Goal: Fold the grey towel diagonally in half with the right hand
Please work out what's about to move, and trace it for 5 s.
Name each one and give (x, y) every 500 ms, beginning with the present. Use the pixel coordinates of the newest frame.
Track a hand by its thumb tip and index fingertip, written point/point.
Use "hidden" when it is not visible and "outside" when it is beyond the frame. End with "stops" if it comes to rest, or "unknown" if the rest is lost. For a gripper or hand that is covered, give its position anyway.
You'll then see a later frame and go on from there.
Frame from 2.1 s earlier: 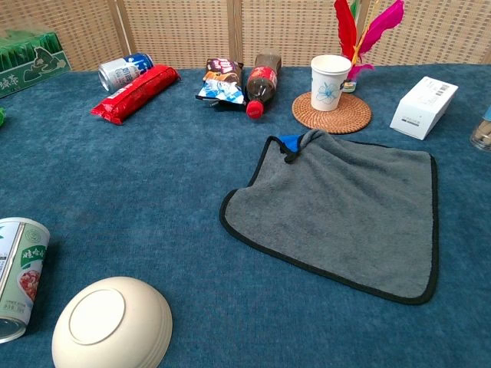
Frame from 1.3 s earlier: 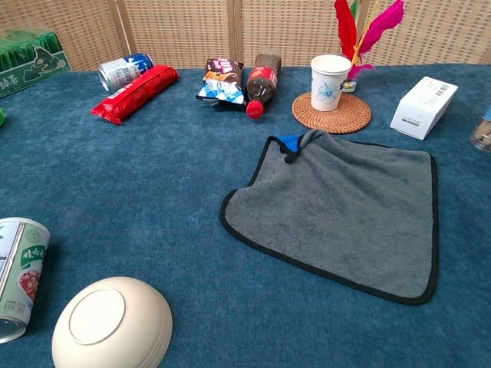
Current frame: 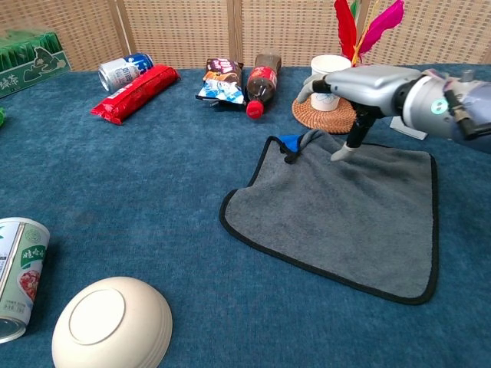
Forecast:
right robot hand: (332, 159)/(298, 101) (323, 166)/(293, 115) (320, 165)/(292, 117) (314, 164)/(292, 121) (306, 160)/(287, 120) (301, 157)/(284, 119) (297, 157)/(284, 125) (295, 150)/(289, 133) (295, 144)/(293, 135) (293, 141)/(293, 134) (294, 139)/(294, 131)

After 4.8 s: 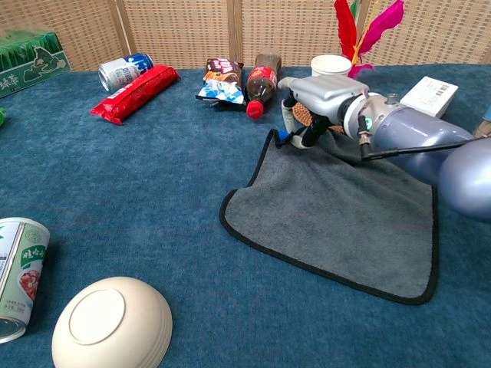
grey and blue towel: (344, 208) (344, 207) (345, 212) (346, 217) (348, 222) (351, 223) (353, 226) (355, 228) (356, 230) (358, 231) (359, 232)
right robot hand: (292, 140)/(292, 133) (299, 142)/(298, 134) (312, 164)/(307, 154) (323, 188)/(315, 176) (335, 215)/(325, 205) (366, 228)/(356, 219) (382, 243)/(371, 234) (396, 256)/(384, 246) (405, 265)/(393, 256) (410, 272)/(398, 263) (417, 282)/(405, 272)

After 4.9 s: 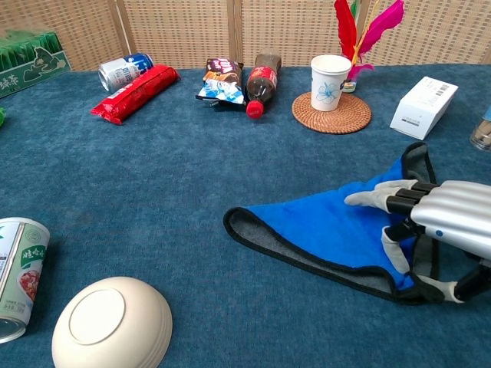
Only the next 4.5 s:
right robot hand: (417, 281)/(405, 271) (417, 288)/(404, 278) (411, 283)/(381, 271) (410, 298)/(359, 247) (410, 292)/(348, 212) (413, 252)/(354, 164) (417, 192)/(370, 109) (418, 159)/(379, 77) outside outside

